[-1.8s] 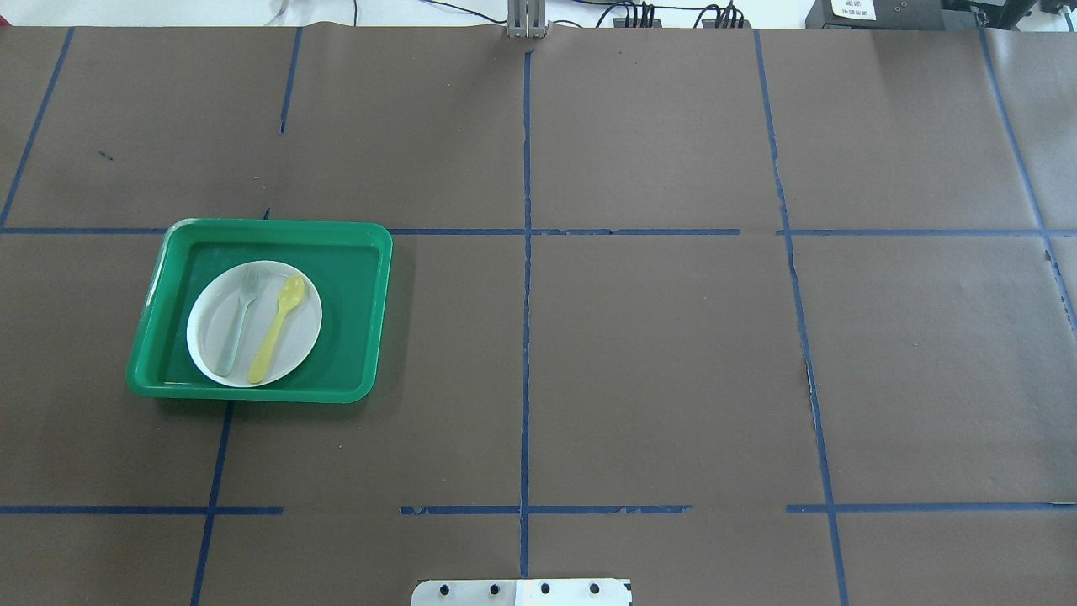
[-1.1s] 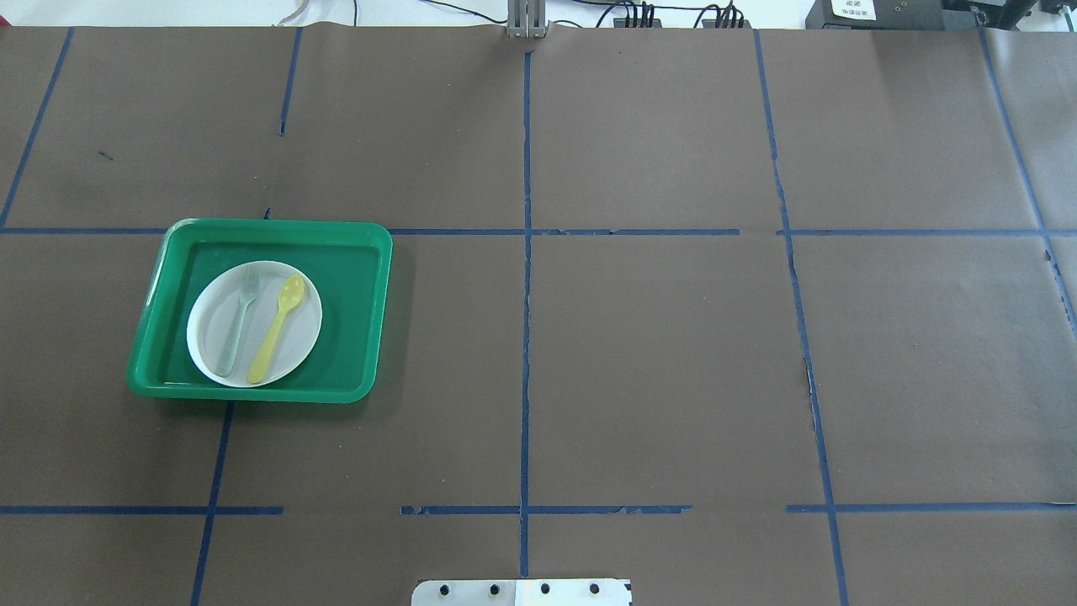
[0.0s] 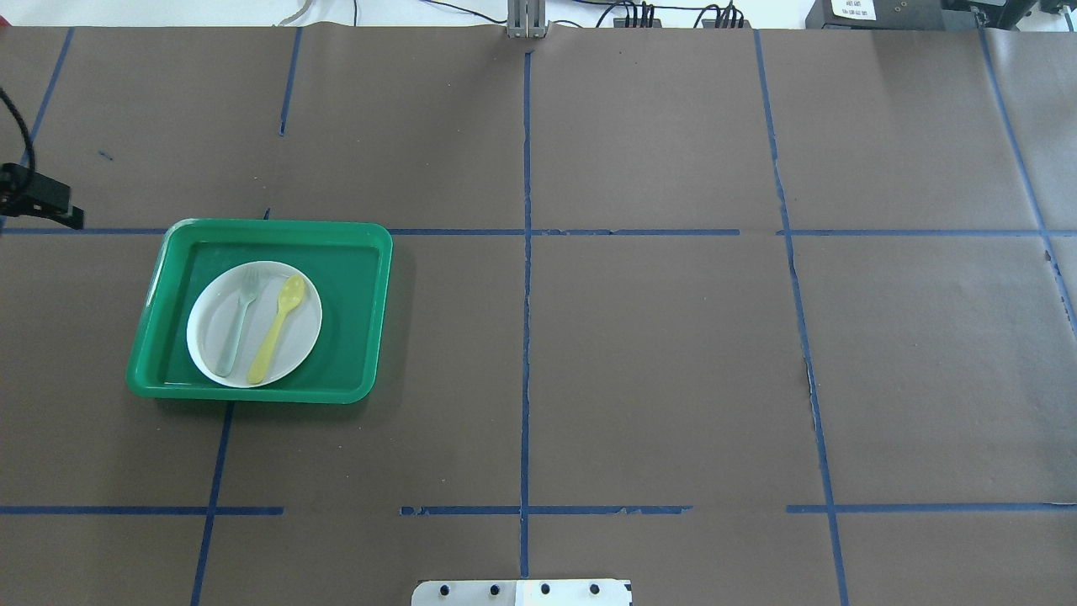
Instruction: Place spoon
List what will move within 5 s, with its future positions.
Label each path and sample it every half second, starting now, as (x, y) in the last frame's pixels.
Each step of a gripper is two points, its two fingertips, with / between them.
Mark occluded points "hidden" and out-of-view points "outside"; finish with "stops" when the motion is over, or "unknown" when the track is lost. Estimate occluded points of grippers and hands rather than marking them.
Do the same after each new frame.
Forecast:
yellow plastic spoon: (278, 327) (278, 327) (278, 327) (278, 327) (278, 327) (274, 323) (271, 318) (267, 314) (289, 308) (317, 316) (343, 330)
robot's left gripper: outside/(76, 222) (157, 275)/(225, 268) (222, 315)/(280, 308) (243, 327)/(296, 322) (250, 329)/(296, 326) (261, 330)/(289, 328) (271, 326)/(281, 326) (263, 318)/(273, 317) (280, 311)/(291, 310) (321, 313)/(332, 311) (338, 333)/(349, 332)

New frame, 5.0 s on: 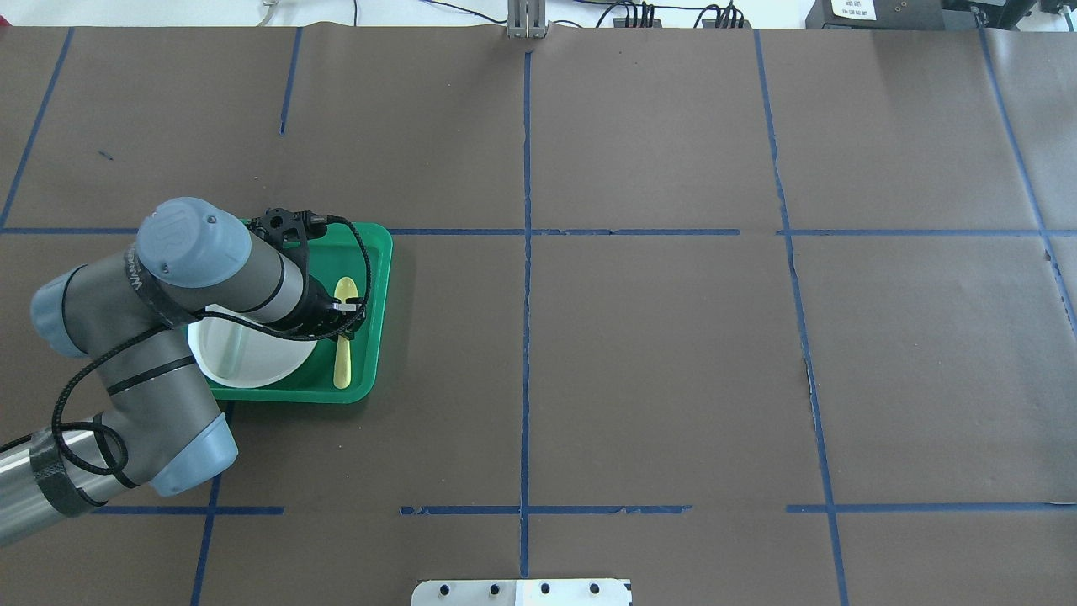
robot's left gripper: (337, 332)/(348, 331) (343, 339)/(353, 338) (329, 329)/(362, 325) (273, 270)/(328, 268) (143, 175)/(223, 178) outside/(16, 147) outside outside outside outside outside

